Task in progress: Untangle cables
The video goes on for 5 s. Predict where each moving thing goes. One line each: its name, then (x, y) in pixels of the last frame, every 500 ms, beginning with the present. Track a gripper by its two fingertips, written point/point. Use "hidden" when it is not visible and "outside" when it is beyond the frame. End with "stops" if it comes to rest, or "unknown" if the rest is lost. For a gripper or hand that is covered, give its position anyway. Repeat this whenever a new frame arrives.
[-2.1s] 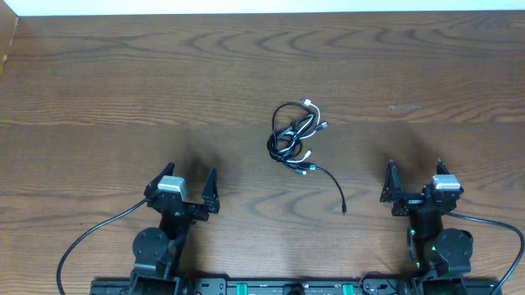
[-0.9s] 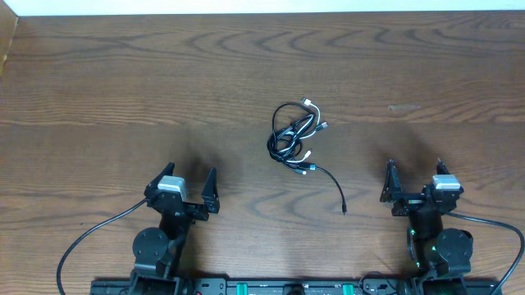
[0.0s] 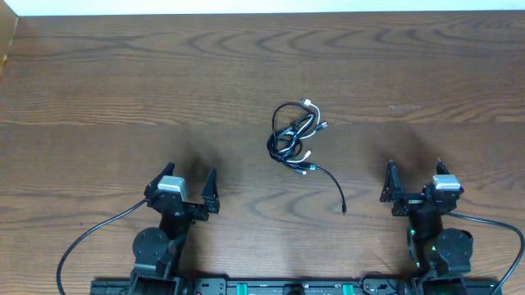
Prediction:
robot's left gripper: (176, 164)/(215, 171) (176, 164)/(215, 171) (176, 164)/(215, 171) (176, 164)/(215, 171) (176, 164)/(215, 171) (176, 164)/(215, 171) (176, 164)/(215, 171) (174, 164)/(213, 170) (170, 165)/(210, 170) (171, 166)/(210, 170) (163, 154)/(205, 158)

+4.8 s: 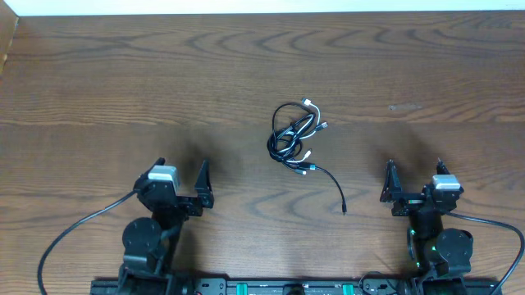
robot's left gripper: (165, 158)/(207, 163) (163, 147)/(206, 151) (175, 129)/(218, 134) (201, 122)/(241, 129) (210, 124)/(248, 131) (210, 124)/(249, 130) (226, 132)/(262, 139) (251, 152)/(285, 160) (255, 145)/(290, 145) (247, 144)/(282, 138) (245, 146)/(279, 139)

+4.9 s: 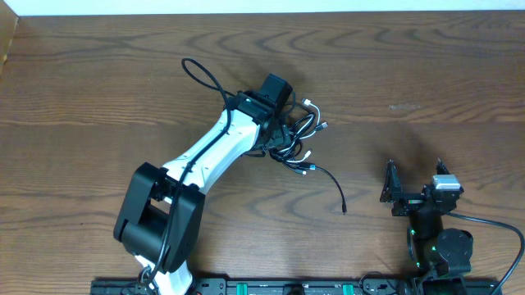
black and white cable bundle: (295, 142) (295, 142) (295, 142) (294, 141) (293, 137) (296, 118) (299, 98) (310, 107) (317, 111) (327, 135) (335, 147)
robot's left gripper: (244, 145)/(279, 138) (246, 149)/(277, 144) (248, 153)/(275, 148) (264, 150)/(273, 148) (270, 145)/(272, 145) (280, 111)/(281, 112) (281, 89)/(283, 89) (298, 91)/(299, 92) (302, 90)/(303, 91) (316, 111)/(317, 113) (329, 127)/(329, 129)
robot's right gripper: (389, 164)/(434, 164) (389, 164)/(434, 164) (389, 164)/(434, 164) (389, 164)/(434, 164) (389, 164)/(434, 164) (389, 164)/(434, 164) (377, 166)/(421, 157) (368, 159)/(410, 143) (341, 143)/(372, 115) (341, 141)/(368, 110) (336, 135)/(360, 105)

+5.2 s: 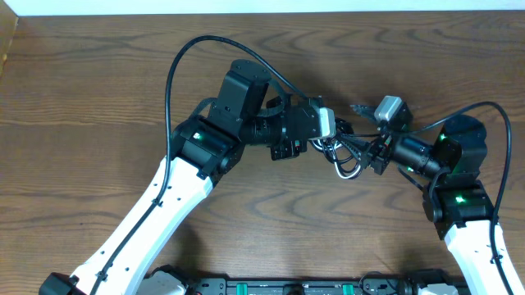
black and white cable bundle: (338, 147) (338, 146) (354, 121) (360, 117) (357, 127) (355, 137) (353, 140) (351, 142) (349, 141) (349, 142) (351, 145)
robot's left gripper: (330, 128)/(330, 130) (330, 129)/(330, 130) (316, 100)/(324, 127) (278, 86)/(295, 109) (295, 108)/(304, 132) (308, 130)/(312, 156) (317, 134)/(319, 156) (305, 124)/(306, 126) (295, 104)/(308, 134) (317, 118)/(326, 164) (324, 127)/(328, 163)
robot's right gripper: (337, 133)/(351, 112) (339, 125)/(339, 125) (361, 105)/(361, 105) (376, 104)/(376, 104) (370, 118)/(370, 118) (370, 119)/(370, 119) (365, 122)/(365, 122) (363, 123)/(363, 123) stops

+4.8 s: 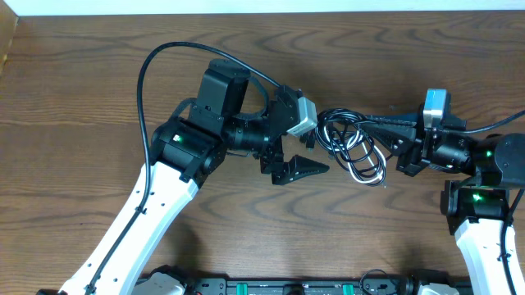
black and white cable bundle: (351, 143) (352, 147) (342, 112) (324, 73) (312, 53) (313, 49) (332, 56) (352, 68) (354, 66) (345, 59) (322, 44)
robot's left gripper: (323, 124)/(328, 169) (326, 140)/(327, 143) (328, 127)/(328, 130) (286, 70)/(288, 72) (286, 57)/(288, 58) (285, 52)/(286, 51) (307, 64)/(309, 63) (324, 73)/(325, 72) (325, 74)/(326, 73) (320, 63)/(321, 62) (292, 45)/(293, 44)
robot's right gripper: (363, 124)/(363, 124) (357, 129)/(357, 129) (361, 125)/(372, 98) (376, 108)/(399, 82) (347, 129)/(364, 99) (318, 142)/(333, 107) (319, 137)/(335, 100) (323, 126)/(332, 105) (327, 114)/(327, 114) (328, 117)/(328, 117) (332, 124)/(332, 124)

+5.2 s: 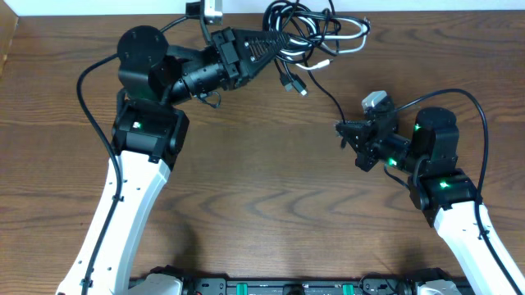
black and white cable bundle: (311, 37) (300, 34) (270, 29) (251, 29) (242, 33) (234, 32) (225, 28) (238, 32) (284, 45) (330, 58) (358, 66)
robot's left gripper: (284, 39)/(285, 38) (274, 34)/(274, 33) (246, 23)/(246, 21) (227, 21)/(228, 20) (214, 23)/(215, 22) (206, 22)/(206, 21) (184, 12)/(184, 10) (225, 19)/(225, 18) (268, 30)/(268, 29) (317, 51)/(318, 50) (338, 58)/(339, 57)
robot's right gripper: (338, 127)/(338, 127) (348, 131)/(348, 131) (361, 138)/(361, 138) (378, 139)/(378, 139) (394, 134)/(394, 134) (398, 129)/(398, 129) (369, 128)/(389, 117) (339, 140)/(352, 115) (316, 148)/(324, 120) (314, 133)/(324, 105) (319, 116)/(329, 96)

